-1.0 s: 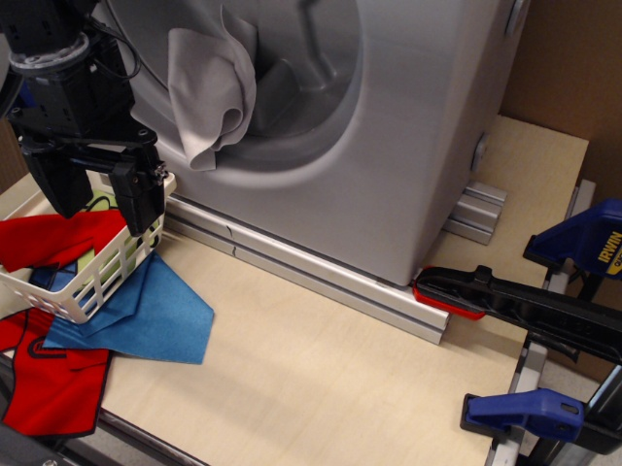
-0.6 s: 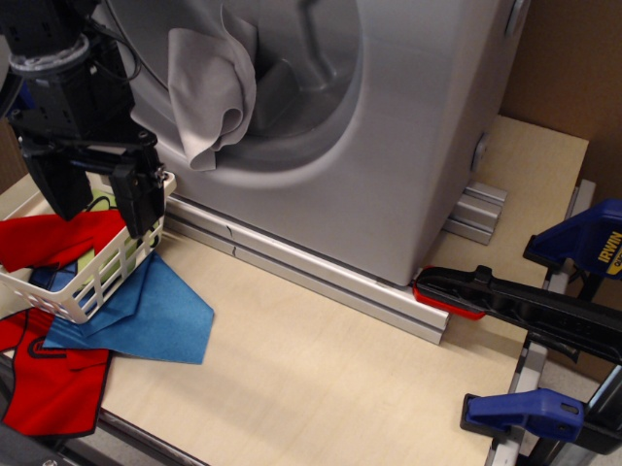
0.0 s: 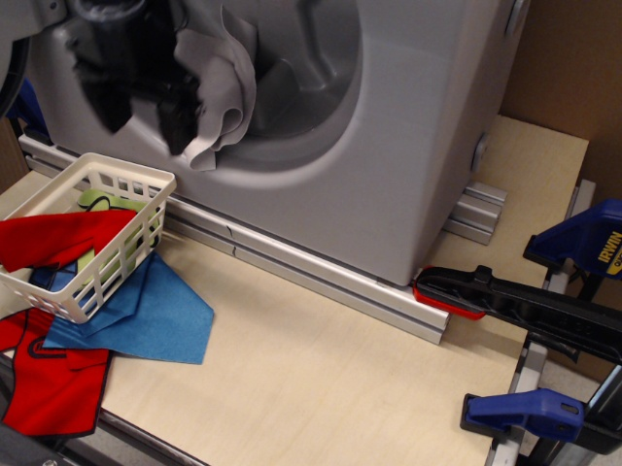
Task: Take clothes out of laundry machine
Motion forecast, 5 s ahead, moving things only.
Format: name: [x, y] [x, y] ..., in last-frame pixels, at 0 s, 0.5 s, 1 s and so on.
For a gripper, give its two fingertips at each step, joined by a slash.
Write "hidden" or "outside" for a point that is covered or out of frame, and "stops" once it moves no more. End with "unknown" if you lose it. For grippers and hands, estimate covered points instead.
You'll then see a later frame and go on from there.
light gray cloth: [211, 89] [211, 89] [217, 97] [217, 101] [221, 101] [173, 131] [126, 160] [70, 206] [49, 225] [50, 234] [47, 238]
black robot gripper: [113, 131]/[177, 154] [158, 76]/[219, 94] [200, 84]/[259, 97] [214, 97]/[272, 112] [229, 101]/[263, 116] [182, 115]/[206, 125] [134, 128]/[149, 134] [63, 175]/[84, 181] [43, 208]/[66, 211] [37, 239]/[64, 239] [25, 264]/[64, 256]

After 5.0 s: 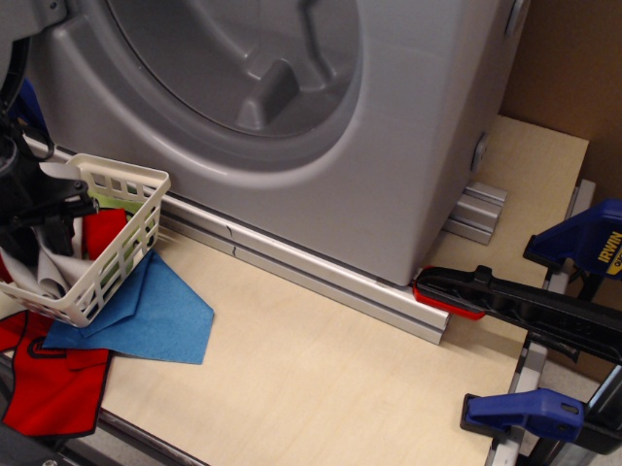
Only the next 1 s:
light gray cloth: [47, 238] [44, 232] [41, 226]
black robot gripper: [25, 264]/[64, 256] [17, 206]/[76, 200] [10, 148]/[88, 144]

